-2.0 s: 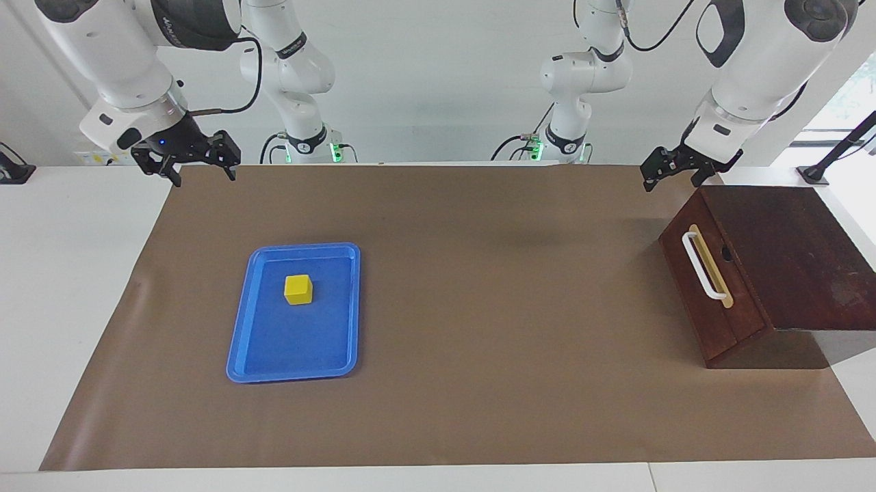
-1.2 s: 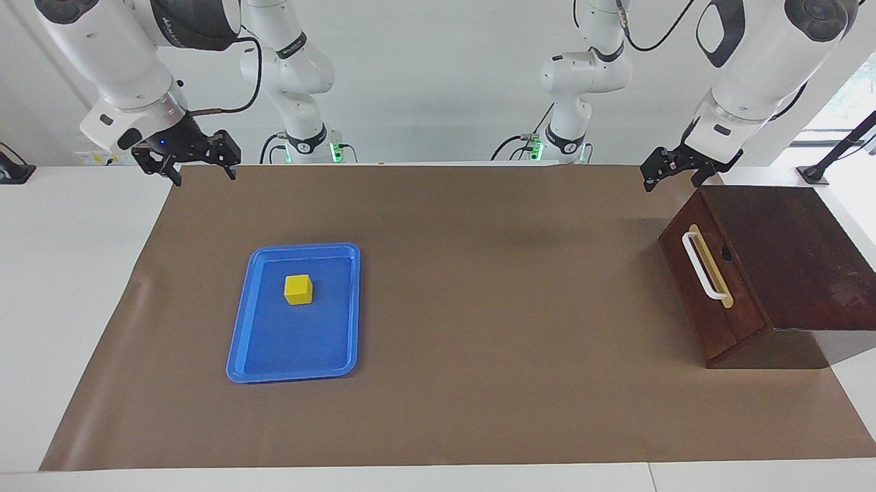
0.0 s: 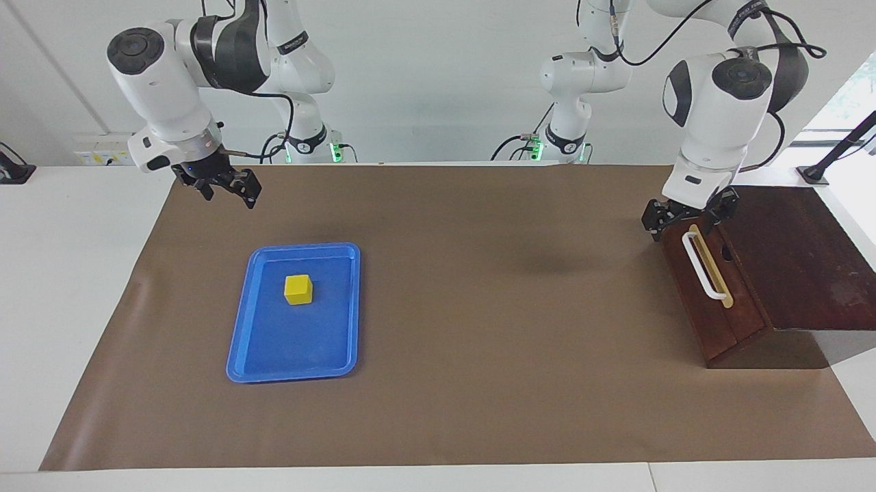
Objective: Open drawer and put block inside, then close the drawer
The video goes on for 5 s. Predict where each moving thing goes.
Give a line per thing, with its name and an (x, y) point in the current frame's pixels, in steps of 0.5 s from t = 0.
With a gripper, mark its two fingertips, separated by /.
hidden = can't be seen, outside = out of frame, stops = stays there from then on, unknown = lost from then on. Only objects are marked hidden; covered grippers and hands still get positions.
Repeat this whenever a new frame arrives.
yellow block: (298, 288) (298, 288) (298, 288) (298, 288) (298, 288) (298, 288) (298, 288) (298, 288) (300, 288) (316, 281) (358, 253)
wooden drawer with white handle: (717, 273) (717, 273) (717, 273) (708, 271) (700, 269) stops
robot's left gripper: (658, 237)/(704, 230) (664, 275)/(709, 270) (664, 280)/(708, 275) (644, 283)/(687, 279) (612, 283)/(655, 280) (606, 282)/(648, 277) (614, 275)/(657, 268) (611, 252)/(653, 242) (610, 240)/(641, 222) (617, 243)/(634, 215) (602, 239)/(605, 206)
robot's right gripper: (211, 198)/(250, 205) (230, 223)/(264, 237) (262, 248)/(279, 272) (276, 261)/(281, 291) (279, 268)/(280, 299) (287, 270)/(287, 302) (290, 274)/(290, 305) (292, 277)/(292, 306) (296, 283)/(296, 301) (304, 278)/(305, 297) (346, 247)/(350, 265)

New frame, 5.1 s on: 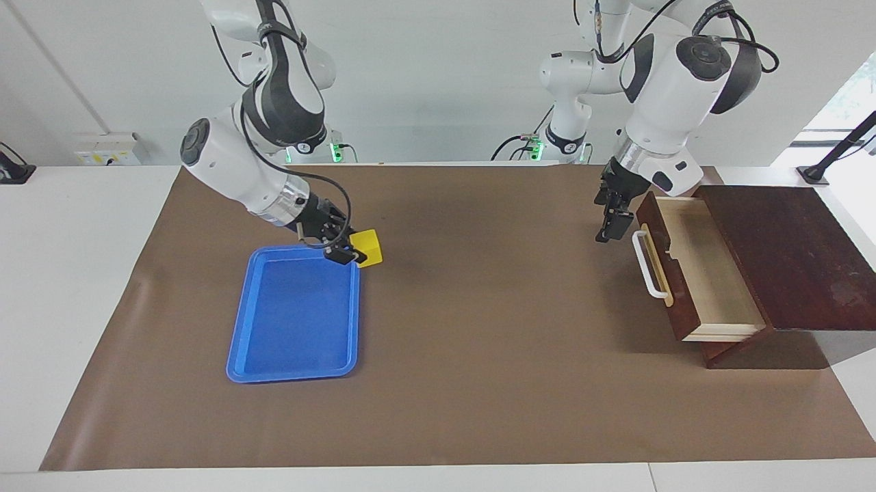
yellow block: (365, 247) (442, 219) (465, 217) (469, 216) (469, 217) (469, 217) (470, 216) (481, 213) (579, 212) (678, 223) (692, 232)
robot's left gripper: (602, 239)/(600, 205) (576, 235)/(562, 201) (516, 215)/(502, 184) (495, 221)/(479, 190) (489, 233)/(475, 202) (479, 229)/(469, 204) (478, 227)/(472, 209) (485, 225)/(479, 206) (594, 227)/(588, 206) (705, 233)/(697, 213) (700, 245)/(693, 225)
robot's right gripper: (359, 241)/(364, 259) (431, 212)/(440, 229) (458, 210)/(463, 228) (463, 208)/(467, 227) (462, 209)/(465, 228) (461, 208)/(465, 228) (461, 207)/(465, 226) (451, 202)/(455, 236) (414, 217)/(414, 253) (352, 218)/(358, 253) (294, 215)/(311, 242)

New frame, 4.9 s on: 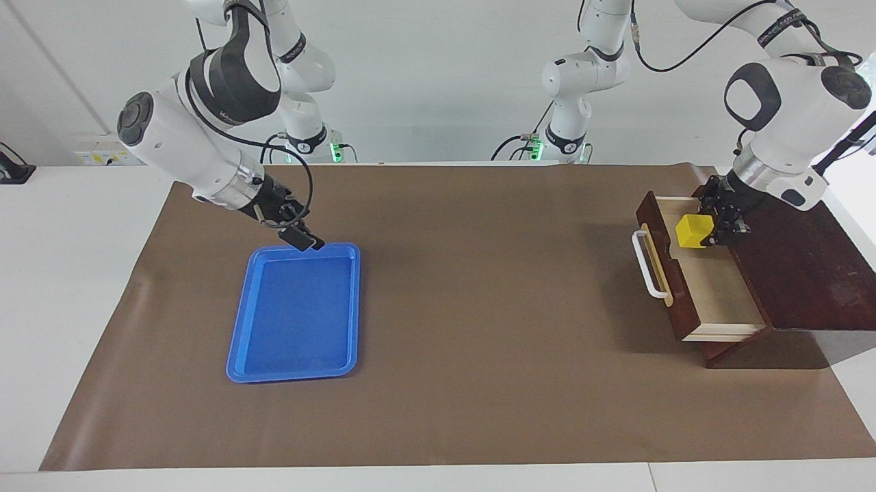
wooden drawer with white handle: (694, 268) (694, 268) (694, 268) (694, 268) (694, 268) (699, 269) (707, 271) (714, 273) stops
robot's left gripper: (706, 244)/(698, 224) (696, 247)/(689, 227) (692, 253)/(682, 234) (704, 250)/(687, 219) (646, 247)/(639, 213) (667, 262)/(653, 229) (702, 263)/(683, 231) (718, 262)/(700, 231) (720, 261)/(703, 230) (686, 230)/(688, 197) (652, 204)/(683, 184)
robot's right gripper: (306, 216)/(320, 245) (251, 209)/(278, 227) (208, 187)/(249, 192) (181, 163)/(229, 158) (170, 152)/(221, 146) (172, 177)/(222, 172) (175, 198)/(225, 193) stops

